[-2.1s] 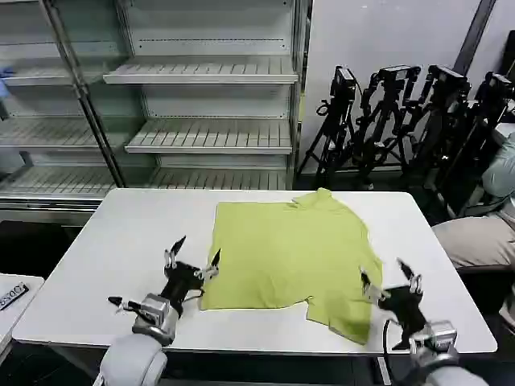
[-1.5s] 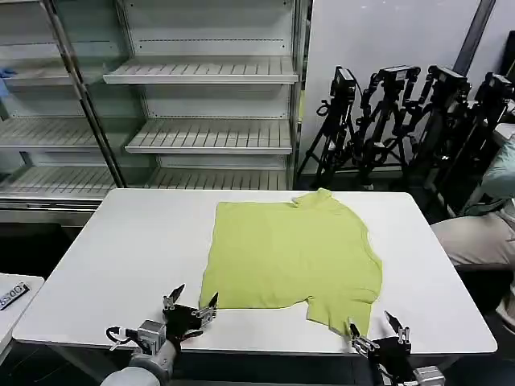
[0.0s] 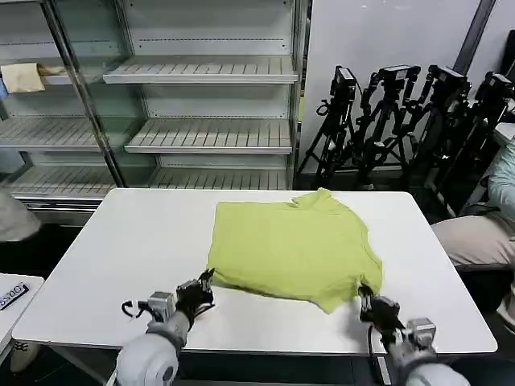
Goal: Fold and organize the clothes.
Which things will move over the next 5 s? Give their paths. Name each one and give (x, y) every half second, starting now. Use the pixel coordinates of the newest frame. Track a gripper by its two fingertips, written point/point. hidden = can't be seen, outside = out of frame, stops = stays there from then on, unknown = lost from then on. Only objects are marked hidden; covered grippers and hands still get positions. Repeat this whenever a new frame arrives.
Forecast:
lime green T-shirt: (295, 249) (291, 236) (290, 233) (290, 234) (290, 235) (286, 247) (280, 262) (275, 273) stops
robot's left gripper: (213, 263)/(213, 263) (217, 237)/(217, 237) (201, 235)/(225, 235) (214, 248)/(215, 248) (219, 258)/(219, 258) (205, 277)/(205, 277) (173, 298)/(202, 300) (185, 262)/(214, 265) (191, 227)/(216, 230) (184, 231)/(206, 233) (195, 231)/(196, 231)
robot's right gripper: (352, 261)/(352, 261) (343, 233)/(343, 233) (338, 235)/(363, 232) (360, 256)/(360, 256) (361, 266)/(361, 266) (361, 285)/(361, 285) (343, 305)/(373, 298) (332, 258)/(361, 253) (313, 220)/(337, 217) (302, 214)/(325, 212) (310, 213)/(310, 213)

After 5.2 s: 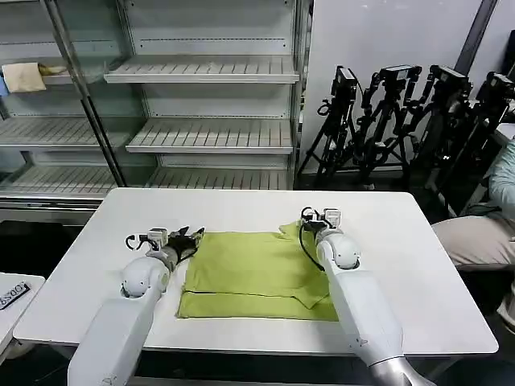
lime green T-shirt: (272, 273) (270, 277) (268, 280) (267, 284) (268, 289) (269, 289) (269, 289) (269, 289) (263, 289) (239, 288) (221, 287)
robot's left gripper: (197, 233)/(198, 233) (198, 235)/(198, 235) (195, 236)/(196, 236) (186, 244)/(187, 244) (192, 258)/(193, 258) (179, 259)/(206, 261) (178, 273)/(206, 271) (199, 282)/(199, 281) (176, 274)/(177, 274) (118, 244)/(119, 244) (211, 253)/(211, 253)
robot's right gripper: (310, 212)/(310, 212) (306, 213)/(306, 213) (317, 219)/(317, 219) (322, 239)/(322, 239) (328, 247)/(328, 247) (318, 249)/(346, 245) (325, 252)/(355, 246) (326, 255)/(357, 249) (329, 252)/(361, 246) (332, 253)/(363, 247) (339, 254)/(370, 249)

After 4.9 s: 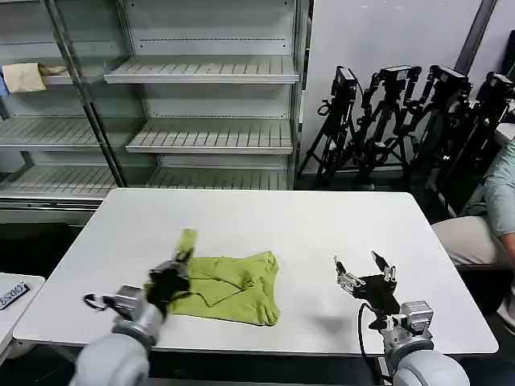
lime green T-shirt: (220, 287) (225, 287) (230, 288) (232, 288) (232, 288) (222, 288) (171, 281) (126, 272) (200, 280) (235, 270) (258, 272)
robot's left gripper: (195, 251)/(195, 251) (227, 253)/(256, 260) (228, 232)/(258, 239) (181, 264)/(209, 265) (194, 278)/(194, 278) (195, 280)/(196, 280) (107, 266)/(107, 266) (113, 251)/(113, 251) (231, 259)/(231, 259) (253, 245)/(282, 243) (248, 219)/(278, 217)
robot's right gripper: (337, 253)/(368, 248) (339, 255)/(371, 250) (343, 259)/(375, 255) (346, 257)/(378, 253) (346, 259)/(378, 254) (346, 258)/(378, 254) (336, 254)/(367, 249) (334, 253)/(365, 248) (339, 240)/(371, 234) (347, 228)/(379, 222) (350, 219)/(382, 213)

